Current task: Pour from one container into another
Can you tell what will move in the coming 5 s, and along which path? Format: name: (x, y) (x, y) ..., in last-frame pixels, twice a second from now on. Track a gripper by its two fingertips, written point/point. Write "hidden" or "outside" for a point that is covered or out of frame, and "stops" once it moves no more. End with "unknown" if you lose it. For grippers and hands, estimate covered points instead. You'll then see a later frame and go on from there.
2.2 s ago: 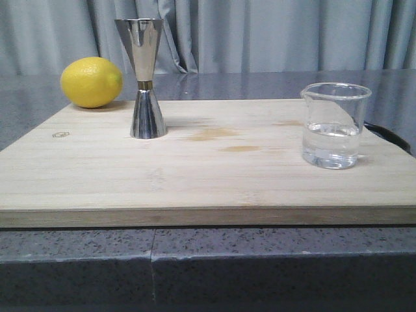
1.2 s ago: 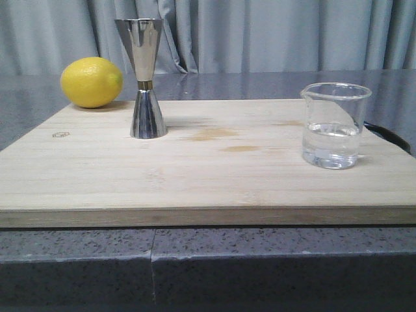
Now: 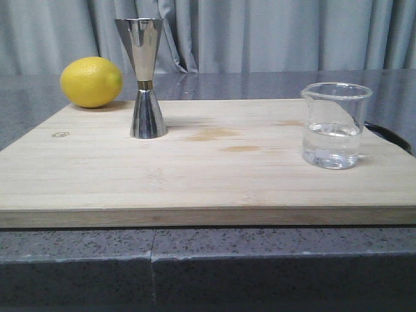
robot's left gripper: outside outside outside outside (4, 42)/(26, 21) (84, 95)/(100, 95) (116, 83)/(133, 81) (140, 97)/(154, 93) (167, 89)/(180, 86) (168, 94)/(177, 94) (166, 104)/(174, 106)

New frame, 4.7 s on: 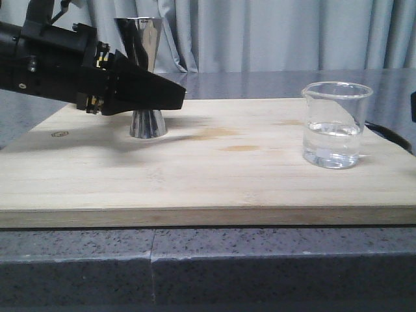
steel double-cone jigger: (144, 78) (144, 78) (146, 74) (151, 65) (153, 57) stops
small clear glass beaker: (334, 125) (334, 125) (334, 125) (334, 125) (334, 125) (334, 125) (334, 125) (334, 125) (335, 125) (338, 124) (328, 110)
robot's left gripper: (168, 96)/(176, 97) (166, 105)/(174, 107) (168, 103)/(172, 104) (174, 91)/(176, 90) (175, 82)/(178, 81) stops
robot's right gripper: outside outside outside (415, 111)/outside (390, 142)/outside (344, 132)/(389, 114) (315, 127)/(360, 111) (304, 132)/(348, 116) (304, 130)/(347, 114) (307, 130)/(337, 118) (304, 120)/(333, 108)

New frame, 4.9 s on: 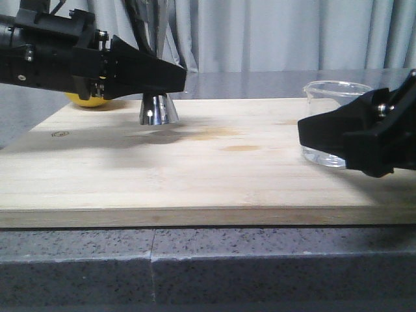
steel double-cone jigger: (153, 58) (152, 62) (167, 49) (183, 42) (196, 51) stops
small clear glass beaker: (335, 124) (299, 51) hidden hidden hidden hidden hidden hidden hidden hidden hidden
robot's left gripper: (176, 81)/(178, 80) (176, 85)/(179, 84) (194, 91)/(197, 90) (204, 65)/(206, 64) (222, 72)/(223, 72) stops
robot's right gripper: (306, 129)/(335, 116) (275, 54)/(305, 45) outside outside outside outside outside outside outside outside outside

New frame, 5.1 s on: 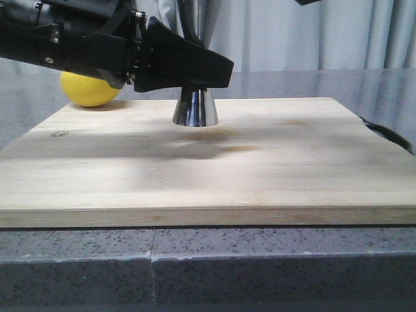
steel double-cone jigger: (196, 51) (196, 51) (196, 54) (196, 57) (196, 58) (196, 64) stops
robot's left gripper: (222, 72)/(224, 72) (222, 72)/(224, 72) (222, 72)/(224, 72) (221, 76)/(223, 77) (221, 79)/(222, 79) (219, 85)/(220, 86) stops

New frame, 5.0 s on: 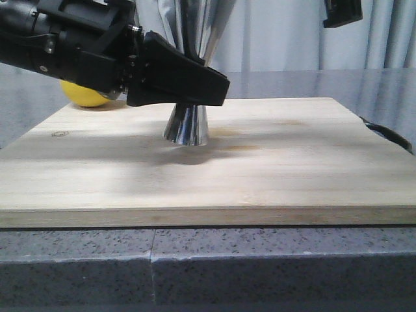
steel double-cone jigger: (196, 67) (197, 67) (197, 68) (197, 68) (197, 61) (200, 47) (190, 41) (177, 37) stops
small clear glass beaker: hidden hidden hidden hidden hidden hidden hidden (285, 81) (284, 85) (281, 89) (281, 90)
robot's left gripper: (219, 88)/(220, 89) (219, 88)/(219, 90) (219, 88)/(219, 90) (219, 88)/(219, 90) (221, 79)/(222, 79) (223, 66)/(225, 66) (209, 51)/(211, 50) (196, 50)/(199, 49) stops
robot's right gripper: outside outside outside outside outside outside (286, 37)/(308, 24) (271, 84)/(290, 74) (266, 94)/(285, 85) (264, 100)/(282, 91) (262, 100)/(282, 91)

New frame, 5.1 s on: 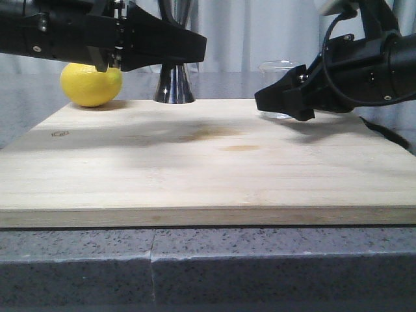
steel double-cone jigger: (175, 37) (175, 38) (175, 38) (172, 68) (167, 75) (161, 74) (157, 74) (157, 74) (156, 75) (150, 77) (151, 77)
robot's left gripper: (196, 50)/(199, 49) (197, 50)/(199, 49) (197, 49)/(199, 49) (198, 86)/(200, 87) (177, 86)/(179, 87) (177, 86)/(179, 87) (177, 87)/(179, 89) (177, 87)/(178, 88) (177, 88)/(178, 89) (176, 91)/(179, 92) (174, 93)/(181, 92)
robot's right gripper: (261, 101)/(283, 91) (257, 90)/(284, 79) (255, 5)/outside outside outside stops

